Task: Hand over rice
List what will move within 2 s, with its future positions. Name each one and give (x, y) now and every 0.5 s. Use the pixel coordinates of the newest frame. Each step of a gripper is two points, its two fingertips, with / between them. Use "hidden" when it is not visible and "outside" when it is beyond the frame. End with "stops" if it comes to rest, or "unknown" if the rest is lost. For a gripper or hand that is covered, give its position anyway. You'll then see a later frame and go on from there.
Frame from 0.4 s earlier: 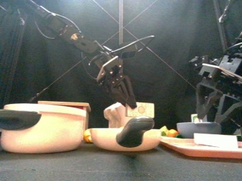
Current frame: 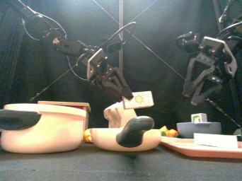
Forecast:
rice box: (138, 100) (150, 87) (157, 80) stops
left gripper: (132, 98)/(127, 100) (143, 86)/(138, 88) (149, 80)/(144, 83) (150, 79)/(145, 83) (151, 79)/(146, 82)
right gripper: (185, 96)/(194, 105) (172, 76)/(173, 87) (167, 74)/(171, 79) (167, 78)/(170, 79) (168, 80)/(169, 80)

